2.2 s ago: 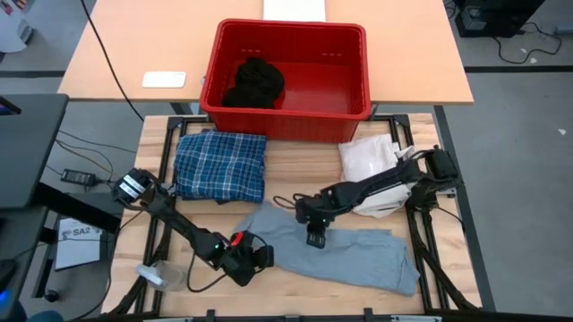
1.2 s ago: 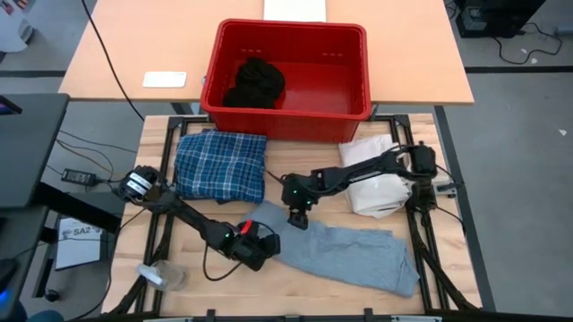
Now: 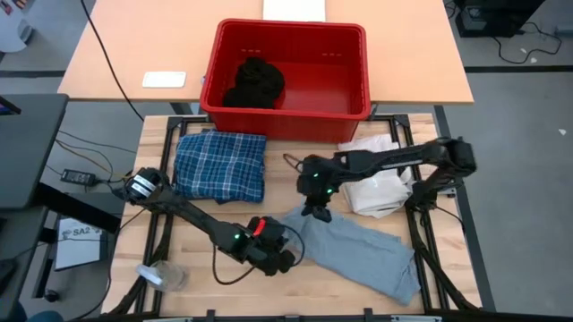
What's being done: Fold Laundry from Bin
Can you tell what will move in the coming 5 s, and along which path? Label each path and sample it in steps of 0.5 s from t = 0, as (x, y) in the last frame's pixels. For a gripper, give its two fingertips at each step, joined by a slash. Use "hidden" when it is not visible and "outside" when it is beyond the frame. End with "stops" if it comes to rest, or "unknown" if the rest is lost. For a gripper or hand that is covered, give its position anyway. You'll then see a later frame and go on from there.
light blue garment: (352, 252) (337, 221) (310, 173) (306, 173) (319, 207) (327, 217) (324, 184) (321, 166) (324, 189) (326, 208) (327, 223)
robot's left gripper: (287, 239)/(287, 239) (294, 187)/(294, 187) (291, 134)/(291, 134) (296, 167)/(296, 167) (314, 245)/(314, 245) (323, 226)/(323, 226) (308, 166)/(308, 166) (298, 119)/(298, 119) (307, 197)/(307, 197) (314, 257)/(314, 258) (304, 260)/(304, 261)
robot's right gripper: (303, 215)/(302, 214) (308, 173)/(308, 172) (317, 125)/(317, 124) (334, 155)/(334, 154) (357, 225)/(357, 224) (345, 208)/(346, 207) (323, 156)/(323, 155) (336, 108)/(336, 107) (352, 174)/(353, 173) (356, 244)/(356, 243) (353, 255)/(353, 254)

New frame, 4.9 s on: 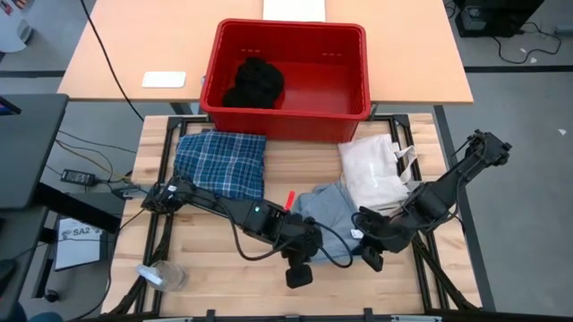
light blue garment: (327, 223) (326, 224) (318, 225) (314, 231) (317, 242) (320, 238) (322, 233) (326, 228) stops
robot's left gripper: (308, 262)/(308, 263) (305, 267)/(305, 267) (288, 242)/(288, 243) (285, 261)/(285, 261) (299, 258)/(299, 258) (298, 215)/(298, 216) (297, 208)/(297, 209) (288, 193)/(290, 200) (308, 221)/(306, 230) (314, 255)/(310, 264) (310, 255)/(306, 270)
robot's right gripper: (354, 254)/(355, 254) (353, 267)/(354, 267) (337, 246)/(337, 246) (337, 271)/(338, 270) (338, 271)/(338, 270) (338, 219)/(339, 218) (337, 206)/(339, 204) (344, 209)/(353, 199) (347, 243)/(350, 229) (354, 279)/(351, 260) (349, 267)/(346, 251)

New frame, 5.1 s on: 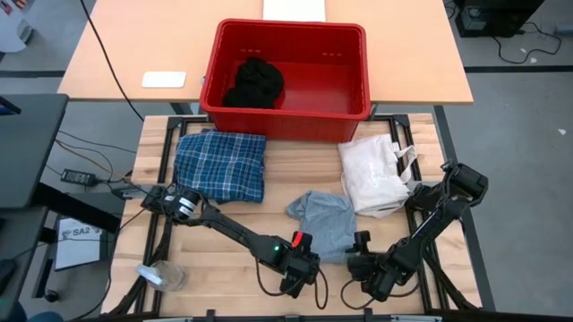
light blue garment: (326, 226) (326, 229) (328, 239) (323, 222) (324, 218) (325, 217) (325, 218) (324, 219) (309, 206) (273, 172) (245, 154)
robot's left gripper: (309, 257)/(306, 272) (306, 259)/(306, 260) (309, 250)/(309, 251) (309, 203)/(309, 203) (312, 176)/(313, 179) (295, 166)/(301, 176) (298, 193)/(304, 204) (305, 219)/(310, 225) (294, 211)/(299, 218) (253, 157)/(259, 165) (212, 112)/(219, 119)
robot's right gripper: (348, 265)/(347, 251) (351, 268)/(351, 267) (354, 259)/(354, 259) (352, 218)/(352, 217) (349, 219)/(349, 218) (343, 216)/(349, 211) (330, 205)/(339, 194) (318, 219)/(325, 209) (316, 221)/(317, 220) (281, 188)/(281, 187) (237, 148)/(238, 148)

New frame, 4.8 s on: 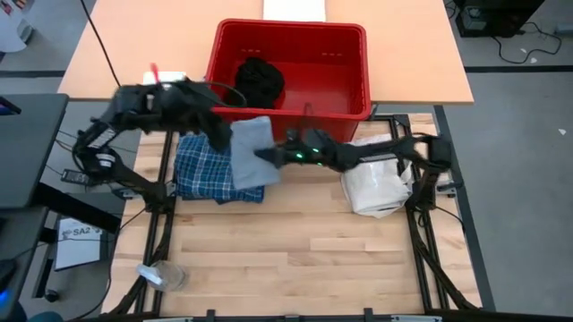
light blue garment: (252, 152) (234, 158) (219, 162) stops
black garment: (254, 86) (254, 86) (254, 86) (254, 86) (254, 86) (254, 86) (254, 86) (254, 86) (255, 85) (259, 79) (271, 67)
robot's left gripper: (224, 120)/(231, 126) (209, 110)/(215, 116) (209, 108)/(215, 115) (208, 108)/(215, 115) (214, 102)/(220, 109) (235, 74)/(240, 81) (253, 65)/(257, 72) (255, 77)/(258, 83) (250, 77)/(252, 81) (266, 48)/(266, 49) (265, 18)/(266, 18)
robot's right gripper: (256, 154)/(257, 153) (221, 150)/(222, 150) (220, 166)/(222, 167) (224, 155)/(234, 155) (238, 136)/(246, 129) (276, 91)/(284, 85) (313, 67)/(321, 61) (329, 54)/(337, 49) (330, 54)/(338, 48) (328, 59)/(335, 54) (313, 74)/(318, 71)

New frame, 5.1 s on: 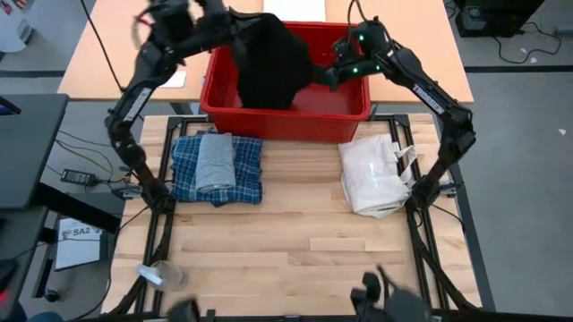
black garment: (273, 64) (273, 121) (274, 143) (275, 154) (276, 174) (280, 202) (281, 215) stops
robot's left gripper: (265, 19)/(265, 19) (250, 117)/(250, 118) (280, 180)/(279, 181) (313, 196)/(313, 197) (303, 250)/(303, 251) (283, 305)/(284, 306) outside (267, 299)/(271, 308) (269, 286)/(274, 294) (265, 290)/(266, 292) (252, 281)/(252, 281)
robot's right gripper: (310, 80)/(315, 76) (327, 98)/(335, 92) (337, 139)/(343, 131) (351, 181)/(355, 170) (346, 208)/(350, 196) (338, 238)/(342, 228) (330, 245)/(334, 236) (309, 269)/(308, 256) (306, 268)/(302, 257) (301, 259)/(298, 250) (284, 247)/(280, 239)

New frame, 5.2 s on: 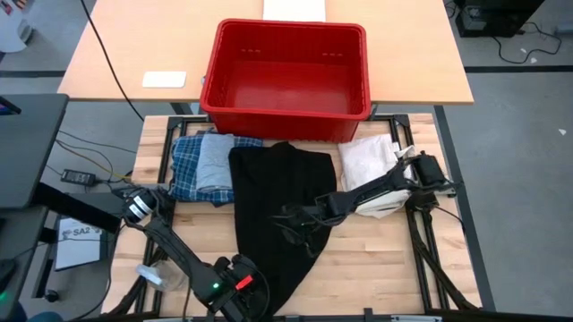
black garment: (280, 216) (280, 216) (291, 214) (295, 214) (295, 209) (295, 202) (295, 195) (319, 172) (326, 170) (308, 180) (299, 199)
robot's left gripper: (251, 281)/(251, 281) (247, 277)/(247, 277) (236, 265)/(236, 265) (241, 260)/(241, 260) (246, 240)/(246, 240) (255, 226)/(255, 226) (245, 187)/(245, 187) (234, 138)/(234, 138) (216, 128)/(216, 128) (191, 122)/(191, 122) (236, 141)/(236, 141)
robot's right gripper: (287, 246)/(283, 239) (289, 241)/(289, 241) (348, 241)/(348, 241) (350, 240)/(350, 237) (344, 259)/(343, 248) (338, 263)/(336, 253) (355, 242)/(355, 241) (407, 160)/(407, 159) (429, 131)/(428, 130) (421, 163)/(421, 162) (396, 237)/(396, 237)

